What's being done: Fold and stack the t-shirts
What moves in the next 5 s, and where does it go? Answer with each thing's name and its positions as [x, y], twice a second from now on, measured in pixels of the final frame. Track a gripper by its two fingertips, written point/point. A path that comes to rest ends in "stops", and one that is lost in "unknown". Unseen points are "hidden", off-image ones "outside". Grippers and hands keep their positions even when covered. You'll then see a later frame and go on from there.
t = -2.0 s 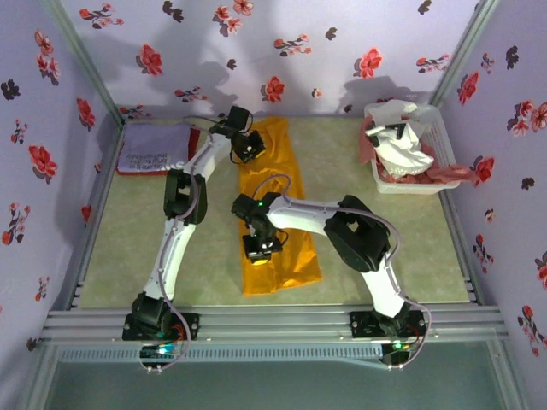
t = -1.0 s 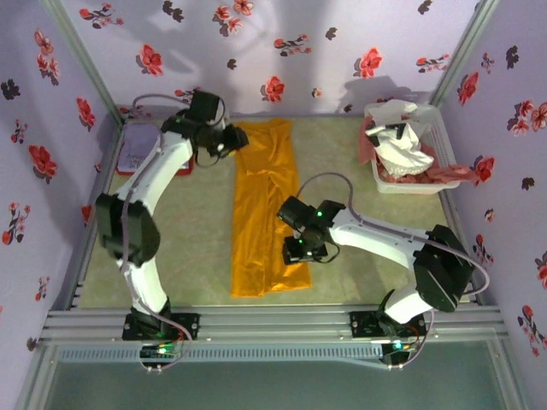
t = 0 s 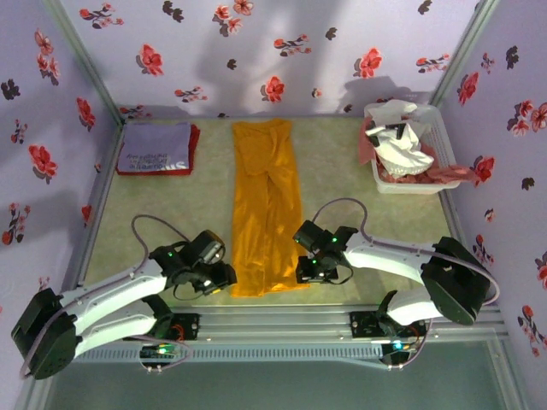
orange t-shirt: [268, 211] [268, 209] [268, 207] [268, 205] [266, 187] [266, 181] stops
robot's left gripper: [223, 286]/[234, 281] [233, 290]/[239, 287] [236, 292]/[236, 291] [244, 263]/[244, 263] [234, 209]/[234, 208] [237, 182]/[237, 182] [236, 180]/[237, 179] [223, 173]/[230, 165] [250, 199]/[259, 193] [250, 215]/[260, 208] [250, 206]/[260, 200]
robot's right gripper: [302, 280]/[311, 280] [304, 281]/[310, 281] [309, 289]/[310, 289] [306, 259]/[306, 259] [299, 213]/[299, 213] [299, 193]/[300, 193] [297, 176]/[297, 176] [301, 166]/[312, 171] [290, 188]/[301, 193] [293, 218]/[304, 223] [285, 197]/[296, 201]

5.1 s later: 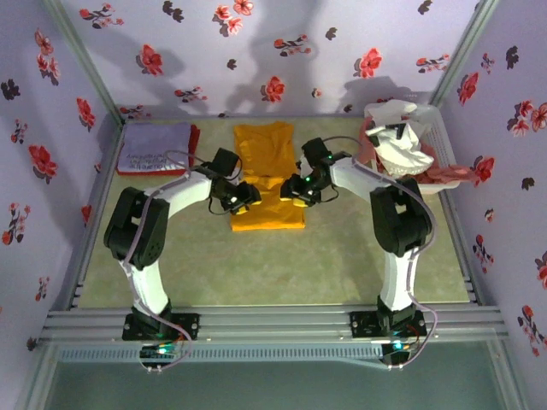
orange t-shirt: [266, 178] [271, 185] [272, 206] [272, 206] [272, 206] [272, 206] [273, 206] [273, 206] [273, 206] [273, 209] [273, 213]
robot's left gripper: [248, 209]/[259, 202] [247, 223]/[258, 216] [240, 240]/[254, 234] [252, 207]/[266, 201] [249, 198]/[262, 190] [225, 231]/[239, 224] [221, 257]/[233, 251] [231, 255]/[237, 251] [238, 255]/[239, 254] [242, 268]/[242, 268] [243, 278]/[244, 277]
robot's right gripper: [283, 199]/[294, 203] [280, 217]/[298, 224] [289, 227]/[310, 233] [279, 197]/[298, 207] [293, 187]/[311, 197] [306, 224]/[324, 230] [297, 255]/[311, 260] [293, 255]/[307, 260] [294, 257]/[303, 260] [303, 263]/[303, 264] [308, 268]/[308, 268]

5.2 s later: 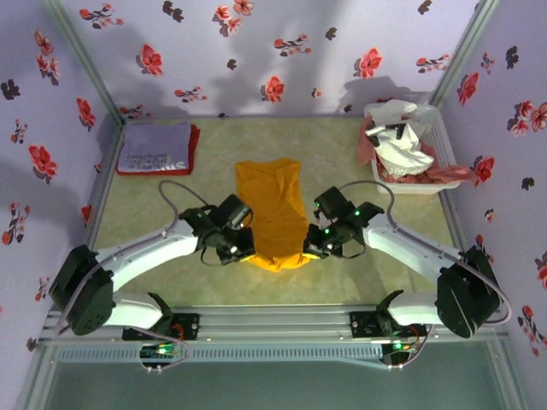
orange t-shirt: [273, 214] [271, 207] [270, 200] [270, 193] [269, 189] stops
robot's left gripper: [251, 255]/[252, 254] [244, 216]/[245, 216] [243, 199]/[243, 198] [240, 181]/[241, 180] [238, 171]/[241, 169] [232, 172]/[240, 164] [247, 185]/[256, 177] [237, 174]/[245, 165] [225, 185]/[236, 175] [236, 202]/[246, 194] [246, 199]/[246, 198]
robot's right gripper: [306, 253]/[306, 253] [302, 215]/[303, 215] [302, 196]/[302, 196] [299, 176]/[299, 176] [291, 160]/[297, 165] [295, 165]/[307, 175] [281, 172]/[293, 181] [284, 145]/[293, 156] [292, 166]/[306, 175] [288, 190]/[302, 198] [285, 192]/[299, 201]

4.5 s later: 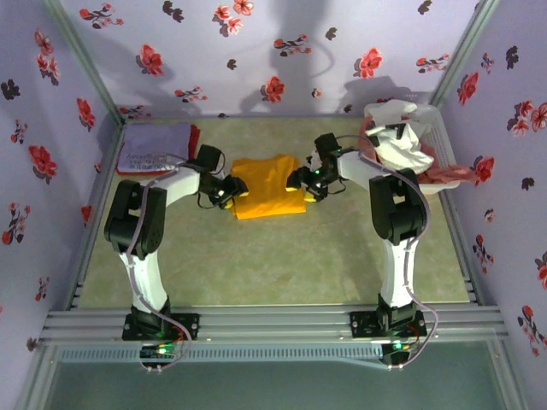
orange t-shirt: [268, 186] [269, 187] [270, 189] [271, 189] [272, 189] [271, 192] [253, 188] [216, 174] [192, 151] [185, 136] [178, 126]
robot's left gripper: [236, 202]/[246, 194] [246, 199]/[246, 198] [234, 205]/[244, 196] [229, 199]/[243, 192] [243, 202]/[256, 197] [250, 200]/[250, 200] [227, 201]/[228, 201] [196, 161]/[197, 161] [179, 135]/[181, 135] [170, 123]/[171, 123] [163, 113]/[165, 113]
robot's right gripper: [288, 190]/[302, 198] [285, 192]/[299, 201] [291, 189]/[306, 197] [297, 188]/[314, 196] [303, 189]/[320, 197] [307, 188]/[324, 197] [308, 191]/[325, 200] [309, 190]/[326, 200] [305, 177]/[326, 190] [301, 176]/[324, 190] [299, 173]/[322, 186]

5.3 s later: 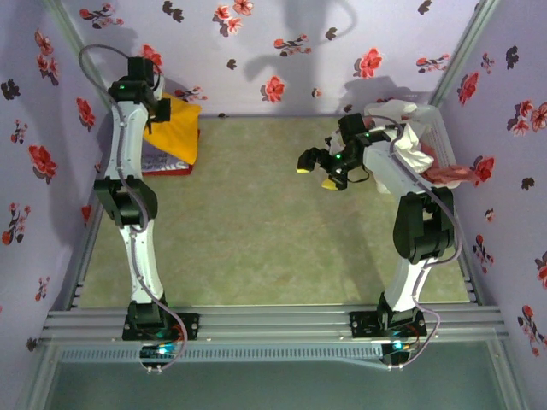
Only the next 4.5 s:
orange t-shirt: [171, 128] [164, 135] [160, 138] [159, 140] stops
robot's left gripper: [156, 116]/[157, 116] [140, 126]/[141, 126] [134, 137]/[135, 137] [116, 144]/[134, 146] [114, 138]/[146, 138] [142, 169]/[174, 163] [149, 201]/[179, 197] [151, 197]/[181, 195] [148, 186]/[178, 183] [145, 189]/[175, 185]
robot's right gripper: [299, 171]/[321, 185] [296, 174]/[319, 187] [289, 167]/[312, 180] [289, 165]/[313, 179] [299, 167]/[324, 179] [325, 175]/[354, 179] [361, 191]/[392, 196] [372, 191]/[402, 198] [370, 189]/[398, 195] [371, 186]/[400, 192]

